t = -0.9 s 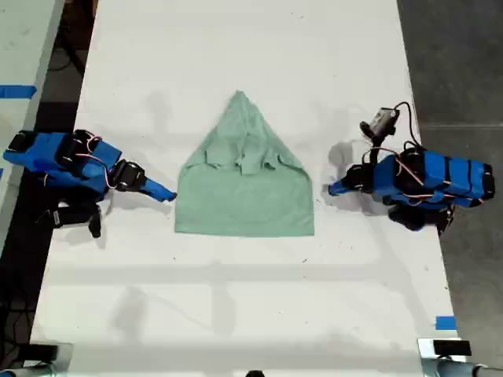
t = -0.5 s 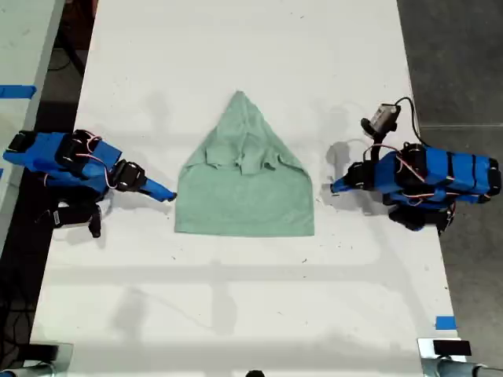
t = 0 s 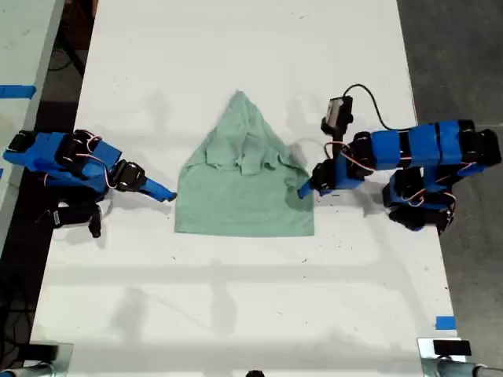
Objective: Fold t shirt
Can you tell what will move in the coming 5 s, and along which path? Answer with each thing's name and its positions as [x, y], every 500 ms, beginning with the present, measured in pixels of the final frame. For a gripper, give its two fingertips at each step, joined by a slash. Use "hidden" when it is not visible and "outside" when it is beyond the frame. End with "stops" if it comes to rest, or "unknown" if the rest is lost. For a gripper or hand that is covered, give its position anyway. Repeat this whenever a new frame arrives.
robot's right gripper: [315, 190]/[329, 191] [318, 200]/[331, 199] [317, 200]/[320, 200] [313, 198]/[315, 198] [291, 192]/[293, 191] [262, 191]/[264, 191] [252, 197]/[254, 197] [259, 192]/[266, 191] [315, 173]/[316, 173] [330, 181]/[331, 182] [330, 182]/[331, 182]

